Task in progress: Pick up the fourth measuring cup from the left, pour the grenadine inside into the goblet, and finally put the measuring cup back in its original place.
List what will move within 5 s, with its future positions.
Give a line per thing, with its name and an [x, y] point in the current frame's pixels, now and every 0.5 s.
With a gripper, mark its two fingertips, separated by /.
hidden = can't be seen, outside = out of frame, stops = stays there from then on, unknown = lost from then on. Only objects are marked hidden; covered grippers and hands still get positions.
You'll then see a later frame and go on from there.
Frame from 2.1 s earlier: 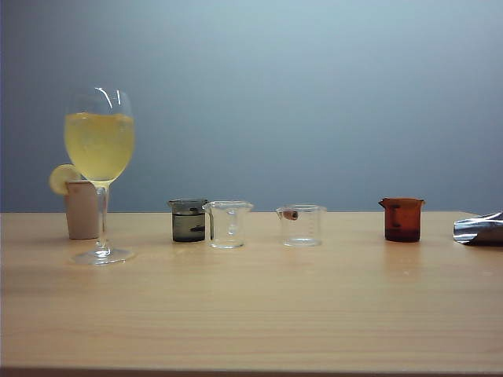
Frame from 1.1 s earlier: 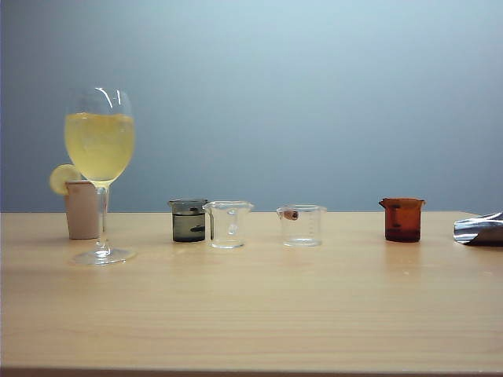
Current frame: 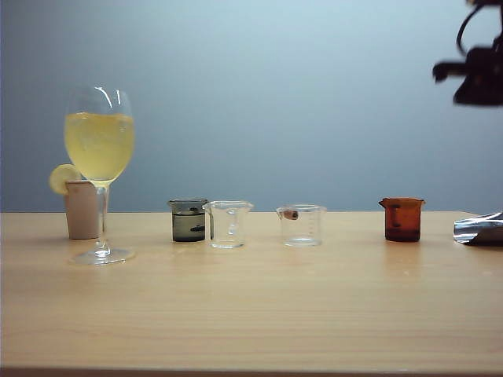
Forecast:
amber glass measuring cup: [402, 219] [402, 219] [402, 219] [402, 219] [402, 219] [402, 218] [396, 199] [367, 127] [300, 61] [229, 55] [176, 58]
robot's left gripper: outside outside outside outside outside outside outside outside [18, 1]/[18, 1] stops
robot's right gripper: [455, 101]/[457, 101] [440, 169]/[442, 169] [396, 208]/[452, 211] [385, 219]/[437, 221] [373, 215]/[422, 217] [383, 222]/[413, 223] [380, 201]/[406, 203] [353, 120]/[378, 122] [274, 56]/[298, 61] [201, 53]/[226, 61] [148, 59]/[175, 66]

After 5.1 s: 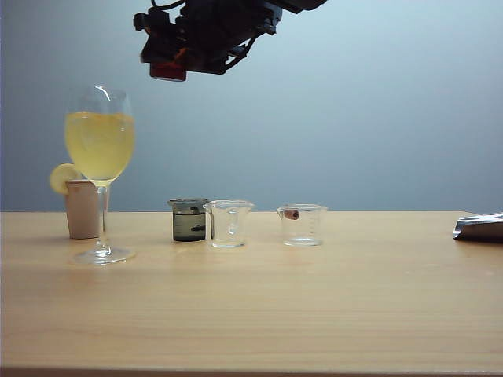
amber glass measuring cup: [170, 59] [144, 53] [135, 66] [132, 62] [126, 59] [119, 61] [119, 61] [119, 61] [118, 60] [112, 56] [112, 56]
robot's right gripper: [144, 59]/[171, 66] [119, 57]/[145, 58] [114, 75]/[137, 66] [114, 78]/[133, 62] [109, 78]/[126, 59] [106, 85]/[119, 63] [107, 86]/[117, 61] [110, 87]/[118, 61] [111, 86]/[117, 58] [104, 82]/[110, 54] [105, 83]/[110, 54]

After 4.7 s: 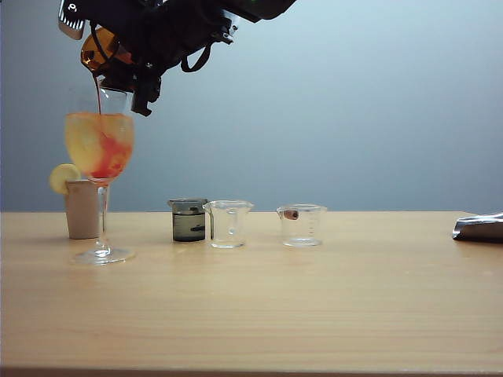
robot's right gripper: [104, 83]/[110, 54] [105, 83]/[110, 53] [106, 83]/[109, 53] [107, 83]/[108, 52] [107, 83]/[107, 51] [108, 78]/[106, 45] [110, 77]/[104, 44] [108, 76]/[100, 41] [106, 75]/[96, 40] stops

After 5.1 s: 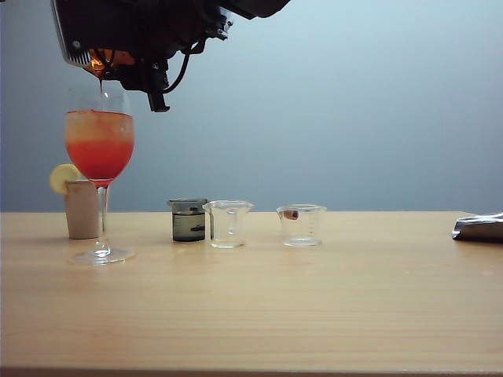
amber glass measuring cup: [111, 51] [109, 50] [142, 39] [212, 13] [297, 28] [364, 111] [388, 177] [386, 211] [377, 220] [369, 222] [368, 222]
robot's right gripper: [105, 75]/[97, 40] [102, 74]/[105, 43] [123, 58]/[143, 42] [194, 17]/[218, 11] [292, 33]/[316, 29] [347, 117]/[374, 114] [373, 185]/[401, 183] [368, 215]/[395, 213] [355, 226]/[389, 225] [346, 229]/[394, 229] [352, 241]/[400, 239]

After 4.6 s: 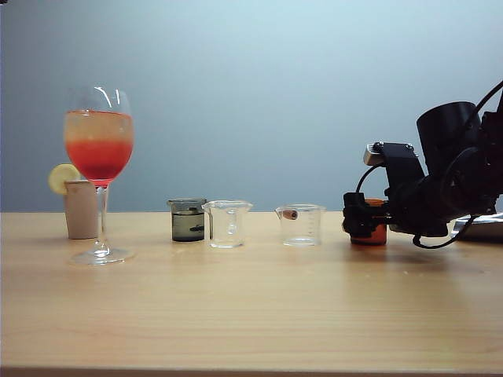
robot's left gripper: [20, 10]/[20, 10] [20, 10]/[20, 10] [20, 9]/[20, 9] outside outside outside outside outside stops
robot's right gripper: [347, 231]/[394, 230] [353, 239]/[402, 237] [398, 189]/[400, 189] [430, 8]/[432, 8] [501, 0]/outside [501, 1]/outside [501, 1]/outside outside stops

